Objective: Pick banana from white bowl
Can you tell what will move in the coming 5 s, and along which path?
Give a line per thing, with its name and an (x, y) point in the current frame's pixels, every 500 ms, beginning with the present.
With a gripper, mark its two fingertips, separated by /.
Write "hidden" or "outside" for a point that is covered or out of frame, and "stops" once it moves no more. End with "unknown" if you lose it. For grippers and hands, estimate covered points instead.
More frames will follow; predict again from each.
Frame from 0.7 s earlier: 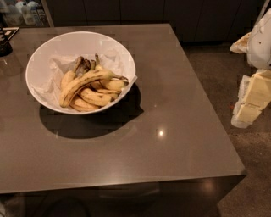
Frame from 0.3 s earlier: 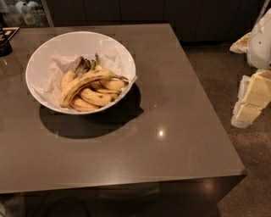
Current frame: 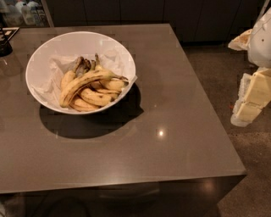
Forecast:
robot gripper with cream fingers: (238, 124)/(229, 46) (220, 119)/(200, 44) (201, 113)/(181, 41) (174, 102)/(157, 35) (147, 93)/(130, 32) (131, 89)/(114, 35) (123, 89)/(106, 45) (115, 92)/(100, 56) (109, 92)/(94, 60) (104, 90)/(91, 62) (103, 91)/(90, 63)

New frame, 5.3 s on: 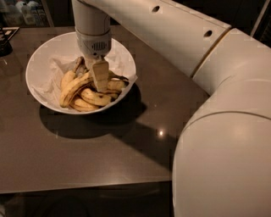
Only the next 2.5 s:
long spotted yellow banana: (88, 81) (88, 81) (90, 80) (93, 80) (96, 78) (97, 80)
robot gripper with cream fingers: (102, 91)/(90, 64) (99, 85)/(95, 70) (101, 83)/(98, 71) (105, 83)/(102, 70) (111, 82)/(108, 69) (114, 86)/(111, 71)

